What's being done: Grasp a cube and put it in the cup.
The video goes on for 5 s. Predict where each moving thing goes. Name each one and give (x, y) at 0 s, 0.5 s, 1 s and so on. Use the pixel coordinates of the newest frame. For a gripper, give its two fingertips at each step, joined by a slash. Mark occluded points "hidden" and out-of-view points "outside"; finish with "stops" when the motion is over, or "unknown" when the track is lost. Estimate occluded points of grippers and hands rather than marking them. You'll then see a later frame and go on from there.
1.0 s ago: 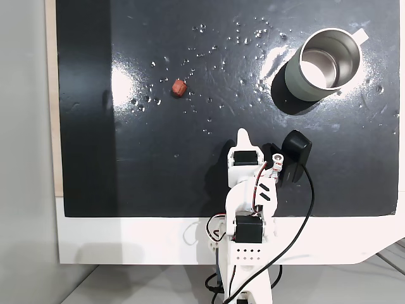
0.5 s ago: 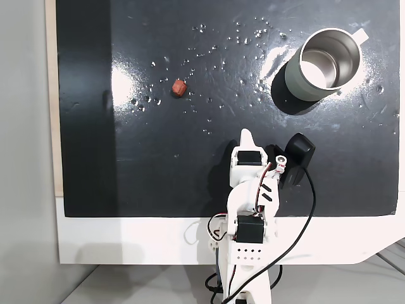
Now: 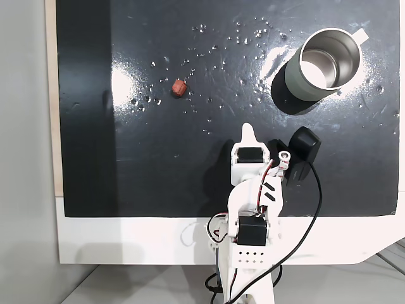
gripper: (253, 126)/(253, 126) (244, 79)/(244, 79) (204, 58)/(204, 58) (188, 67)/(188, 67) (187, 78)/(186, 75) (190, 83)/(176, 62) (194, 92)/(181, 73) (196, 95)/(184, 77) (190, 94)/(178, 78) (186, 96)/(184, 92) (181, 76)/(178, 71)

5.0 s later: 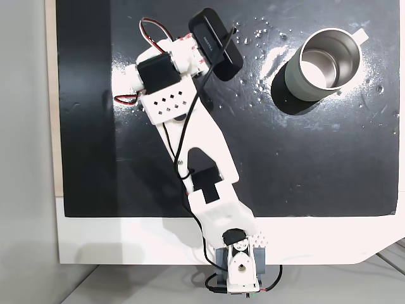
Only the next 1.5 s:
gripper: (181, 76)/(178, 71) (209, 63)/(207, 57) (318, 69)/(320, 63) (345, 78)/(346, 72)

